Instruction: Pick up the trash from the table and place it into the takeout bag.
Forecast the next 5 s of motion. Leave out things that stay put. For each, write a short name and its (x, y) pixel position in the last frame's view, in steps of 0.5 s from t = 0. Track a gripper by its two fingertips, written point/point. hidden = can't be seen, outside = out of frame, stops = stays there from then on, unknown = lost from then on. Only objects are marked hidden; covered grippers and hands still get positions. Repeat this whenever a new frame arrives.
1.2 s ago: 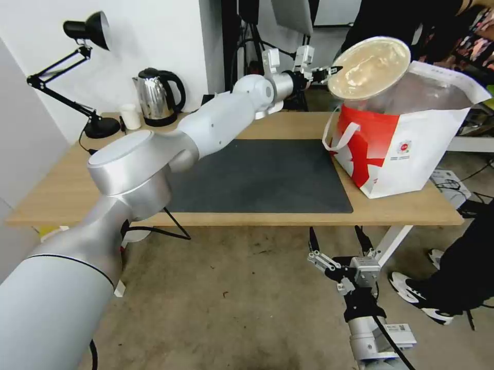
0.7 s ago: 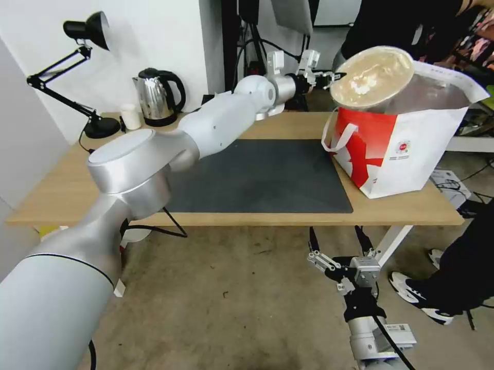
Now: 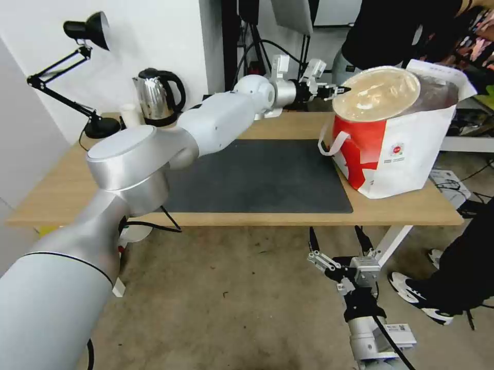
beige disposable bowl: (377, 95) (376, 93) (369, 88) (370, 87) (384, 97) hidden hidden hidden hidden hidden hidden
robot's left gripper: (348, 90)/(348, 90) (346, 95)/(346, 95) (338, 95)/(351, 98) (330, 93)/(354, 98) (328, 95)/(352, 102) (336, 98)/(348, 101) (337, 63)/(362, 65) (289, 12)/(316, 16) (210, 16)/(238, 25) (109, 31)/(147, 44) (78, 70)/(125, 83)

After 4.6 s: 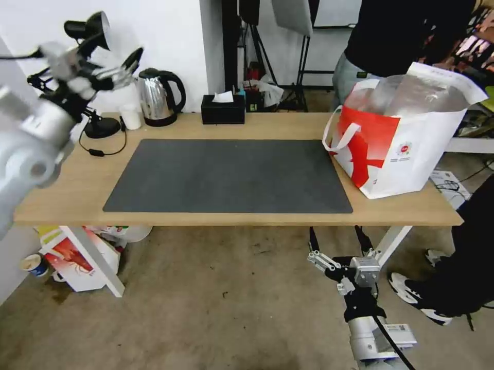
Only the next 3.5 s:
robot's left gripper: (98, 39)/(138, 51) (73, 83)/(121, 95) (50, 137)/(105, 140) (75, 174)/(125, 172) (121, 211)/(162, 209) (128, 231)/(168, 229) (131, 239)/(171, 236) (129, 235)/(169, 233)

